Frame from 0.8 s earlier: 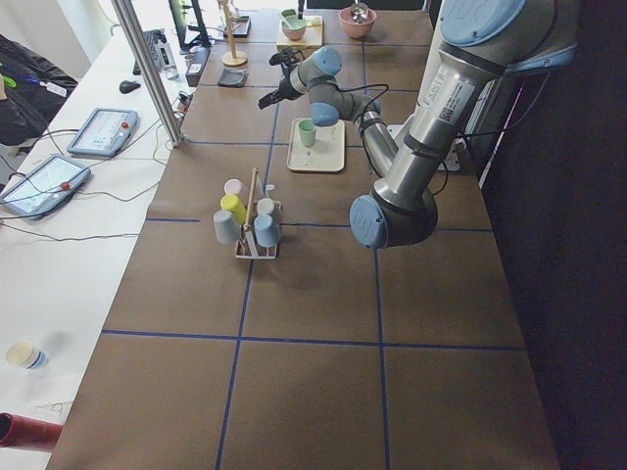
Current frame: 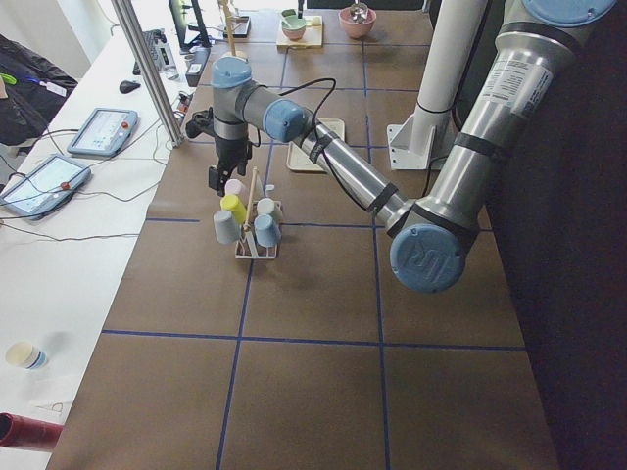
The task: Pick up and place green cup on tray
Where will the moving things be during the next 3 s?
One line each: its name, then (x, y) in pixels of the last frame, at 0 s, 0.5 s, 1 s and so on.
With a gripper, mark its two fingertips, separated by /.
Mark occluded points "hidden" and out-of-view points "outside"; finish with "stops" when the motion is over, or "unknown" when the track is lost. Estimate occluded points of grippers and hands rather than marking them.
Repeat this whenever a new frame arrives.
robot's left gripper: (222, 196)/(241, 177) (248, 288)/(263, 258) (277, 326)/(287, 291) (286, 346)/(295, 311) (273, 346)/(284, 311) (266, 346)/(275, 311) (264, 344)/(274, 309)
robot's right gripper: (301, 18)/(301, 11) (301, 17)/(302, 10) (304, 6)/outside (305, 1)/outside (308, 2)/outside stops

